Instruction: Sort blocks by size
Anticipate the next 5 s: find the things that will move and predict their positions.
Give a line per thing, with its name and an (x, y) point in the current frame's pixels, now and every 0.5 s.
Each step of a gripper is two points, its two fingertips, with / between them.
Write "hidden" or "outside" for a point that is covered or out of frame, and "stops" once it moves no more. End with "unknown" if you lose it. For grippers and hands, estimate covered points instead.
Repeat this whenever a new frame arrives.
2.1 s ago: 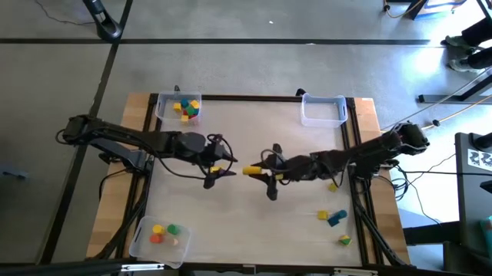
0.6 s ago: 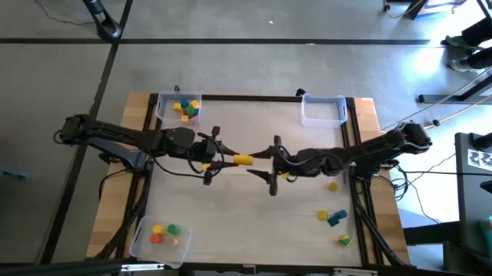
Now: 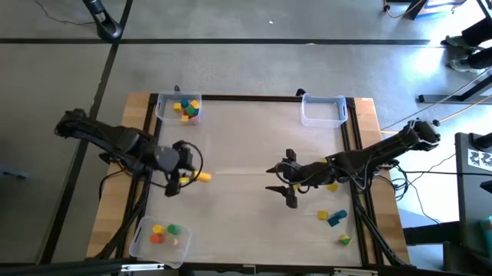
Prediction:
yellow cylinder: (201, 176) (184, 210) (182, 229) (185, 237) hidden (181, 232) stops
blue cylinder: (340, 215) (340, 215) (340, 215) (340, 215) (340, 215) (340, 215) hidden hidden hidden hidden (317, 205)
robot's left gripper: (197, 171)/(197, 177) (179, 205)/(179, 211) (174, 231)/(174, 237) (178, 231)/(178, 238) (179, 229)/(179, 240) (193, 206)/(192, 218) (216, 188)/(215, 200) (225, 184)/(224, 195) stops
robot's right gripper: (266, 188)/(267, 173) (268, 185)/(271, 172) (268, 185)/(271, 172) (268, 186)/(270, 172) (266, 189)/(268, 175) (290, 194)/(293, 182) (334, 203)/(343, 193) (341, 215)/(350, 205) (336, 218)/(344, 209) (339, 216)/(343, 211) (326, 210)/(329, 204)

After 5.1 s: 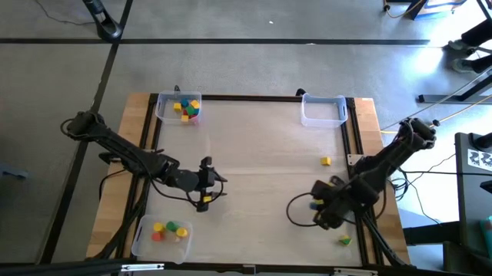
blue cylinder: (317, 205) (281, 192) (265, 185) (259, 183) (253, 181) (250, 184) (207, 199) hidden hidden hidden hidden
robot's left gripper: (227, 182)/(226, 194) (229, 176)/(229, 187) (236, 177)/(235, 189) (251, 175)/(250, 187) (255, 176)/(254, 188) (252, 181)/(251, 187) (210, 193)/(208, 200) (165, 234)/(165, 241) (162, 244)/(162, 251) (166, 242)/(167, 249) (164, 242)/(165, 253)
robot's right gripper: (316, 207)/(319, 201) (279, 194)/(280, 188) (265, 187)/(266, 181) (258, 183)/(259, 176) (253, 183)/(253, 177) (256, 187)/(256, 176) (260, 192)/(259, 178) stops

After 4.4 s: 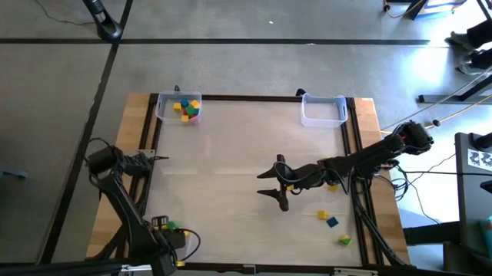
small yellow cube: hidden hidden hidden hidden hidden hidden (326, 161) (326, 161) hidden hidden (309, 115)
robot's left gripper: (166, 242)/(166, 249) (166, 241)/(166, 251) (166, 239)/(166, 252) (200, 208)/(200, 221) (222, 190)/(221, 201) (227, 173)/(226, 184) (223, 166)/(222, 177) (220, 165)/(220, 175) (210, 153)/(210, 165) stops
robot's right gripper: (257, 191)/(257, 178) (257, 192)/(257, 178) (257, 192)/(257, 178) (270, 184)/(272, 171) (310, 162)/(317, 153) (325, 163)/(330, 153) (326, 167)/(328, 156) (327, 162)/(328, 157) (307, 140)/(309, 134) (310, 105)/(316, 101) (309, 108)/(319, 101)

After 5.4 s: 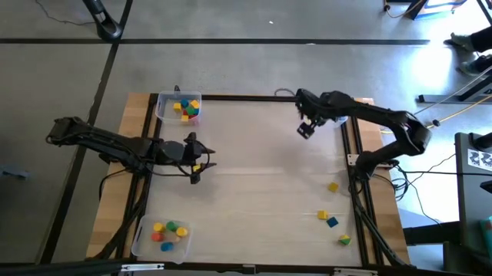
small yellow cube: (333, 186) (333, 186) (333, 186) (333, 186) hidden hidden hidden hidden hidden (311, 117) hidden
robot's right gripper: (307, 128)/(317, 117) (315, 158)/(325, 146) (322, 182)/(337, 174) (324, 184)/(339, 181) (324, 187)/(337, 185) (323, 185)/(330, 184) (318, 178)/(325, 176) (313, 146)/(320, 143) (310, 110)/(317, 107) (310, 110)/(321, 105) (303, 147)/(312, 137)

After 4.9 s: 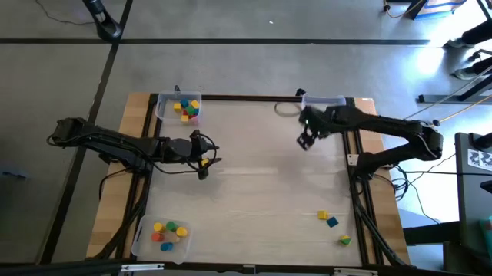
small yellow cube: (322, 215) (322, 215) hidden hidden hidden hidden hidden hidden hidden hidden (321, 108)
robot's right gripper: (305, 137)/(315, 128) (306, 183)/(313, 171) (321, 213)/(326, 199) (322, 223)/(323, 208) (323, 221)/(324, 209) (317, 210)/(318, 203) (306, 157)/(310, 152) (310, 114)/(315, 111) (312, 108)/(317, 105) (311, 117)/(320, 110) (307, 163)/(315, 155)

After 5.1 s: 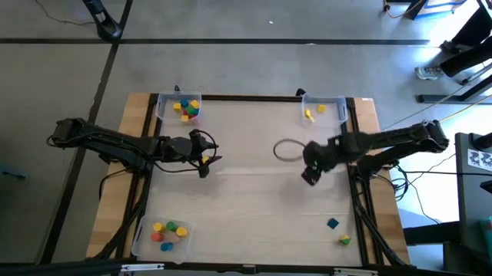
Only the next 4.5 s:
robot's right gripper: (308, 173)/(315, 165) (319, 203)/(330, 198) (330, 225)/(344, 224) (327, 222)/(340, 220) (322, 227)/(333, 223) (319, 223)/(322, 222) (309, 218)/(312, 217) (303, 201)/(306, 199) (311, 151)/(315, 150) (318, 115)/(322, 114)

